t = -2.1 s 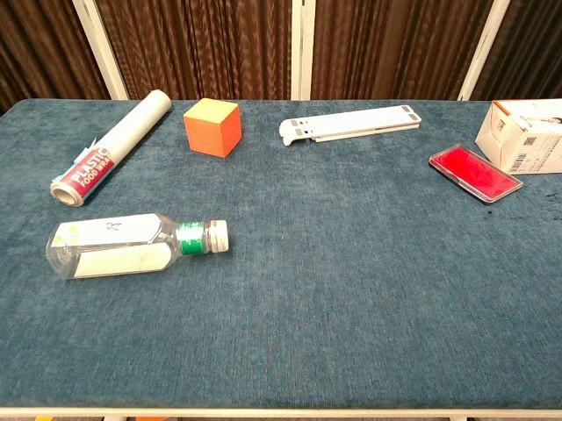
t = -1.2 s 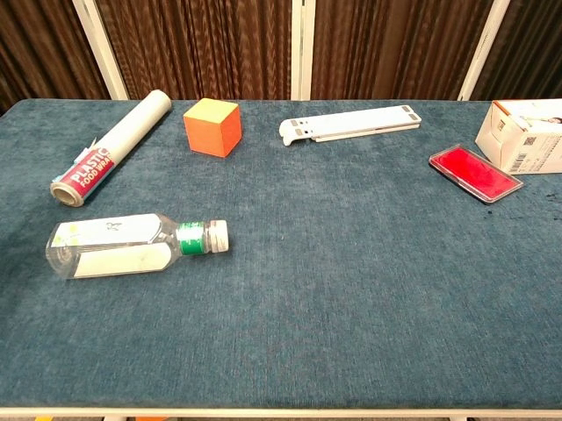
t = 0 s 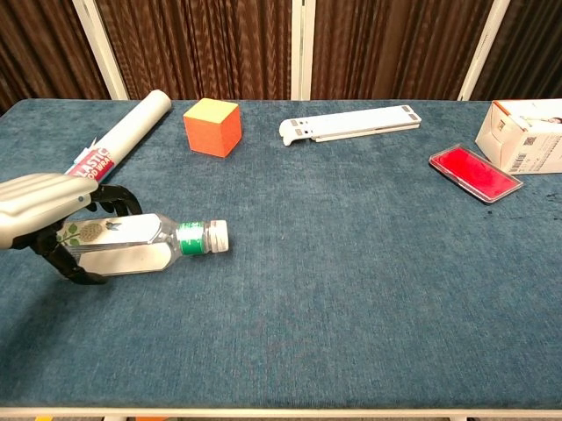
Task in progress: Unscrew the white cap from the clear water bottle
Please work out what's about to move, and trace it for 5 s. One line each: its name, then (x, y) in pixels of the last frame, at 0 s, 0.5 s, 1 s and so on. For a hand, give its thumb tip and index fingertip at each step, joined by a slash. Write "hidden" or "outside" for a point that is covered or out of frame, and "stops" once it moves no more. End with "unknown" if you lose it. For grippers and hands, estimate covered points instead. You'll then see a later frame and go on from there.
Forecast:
clear plastic bottle with green label: (130, 245) (142, 239) (199, 191) (250, 157) (268, 152) (275, 154) (274, 159) (276, 162) (279, 158) (276, 162) (274, 162)
white bottle cap: (221, 236) (234, 221) (301, 148) (357, 99) (384, 92) (394, 94) (391, 99) (394, 102) (399, 96) (395, 101) (393, 102)
left robot hand: (105, 281)/(139, 219) (127, 264)/(146, 211) (177, 221)/(193, 166) (225, 194)/(234, 158) (241, 189)/(248, 153) (248, 193)/(255, 156) (248, 198)/(254, 162) (249, 201)/(257, 165) (251, 198)/(259, 162) (249, 201)/(257, 165) (247, 202)/(255, 165)
right robot hand: outside outside outside (478, 94)/(404, 35) (461, 118)/(393, 59) (451, 139)/(382, 75) (449, 142)/(374, 78) stops

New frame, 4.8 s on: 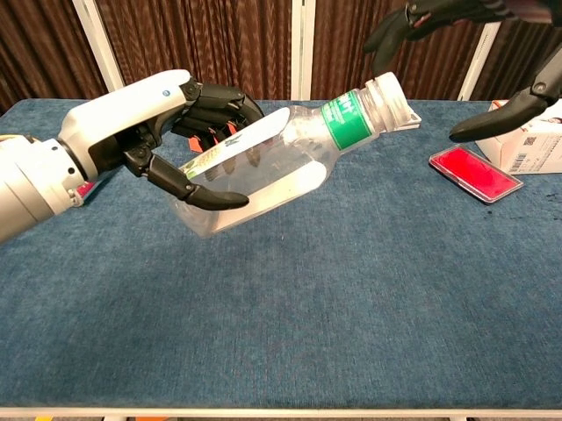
clear plastic bottle with green label: (275, 160) (273, 165) (272, 161) (271, 162) (272, 165) (274, 165) (276, 163) (271, 165) (277, 150) (275, 145) (274, 145)
white bottle cap: (393, 99) (392, 106) (390, 101) (389, 103) (389, 106) (392, 107) (396, 104) (389, 105) (396, 81) (392, 64) (387, 57)
left robot hand: (248, 201)/(256, 164) (247, 203)/(254, 168) (246, 199)/(253, 164) (245, 200)/(252, 165) (246, 203)/(252, 168) (247, 203)/(254, 168) (249, 200)/(256, 166) (245, 202)/(252, 167) (250, 189)/(257, 156) (248, 184)/(255, 152) (246, 184)/(253, 153)
right robot hand: (450, 135)/(376, 75) (451, 147)/(375, 84) (453, 146)/(382, 82) (450, 150)/(380, 84) (452, 142)/(377, 78) (455, 136)/(382, 70) (452, 148)/(381, 84) (452, 141)/(378, 80) (433, 94)/(371, 33) (410, 88)/(363, 43) (398, 85)/(361, 46)

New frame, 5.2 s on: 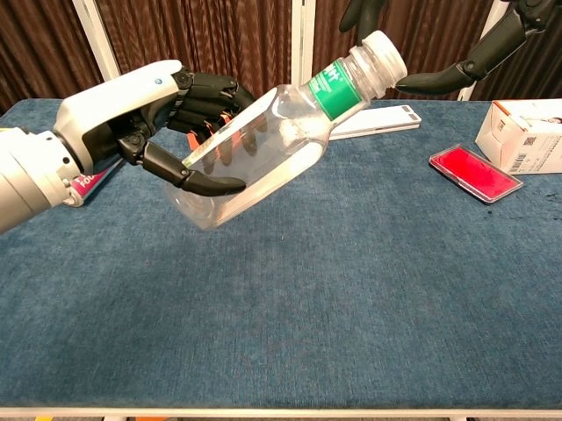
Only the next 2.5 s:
clear plastic bottle with green label: (273, 146) (255, 158) (204, 198) (186, 216) stops
white bottle cap: (385, 57) (405, 40) (425, 87) (410, 152) (384, 202) (362, 231)
left robot hand: (245, 185)/(252, 153) (231, 194)/(238, 163) (183, 220)/(206, 171) (118, 203)/(144, 141) (33, 150)/(50, 69) outside
right robot hand: (396, 85)/(363, 46) (417, 67)/(386, 23) (437, 109)/(408, 73) (423, 166)/(395, 141) (398, 209)/(373, 190) (484, 166)/(449, 120)

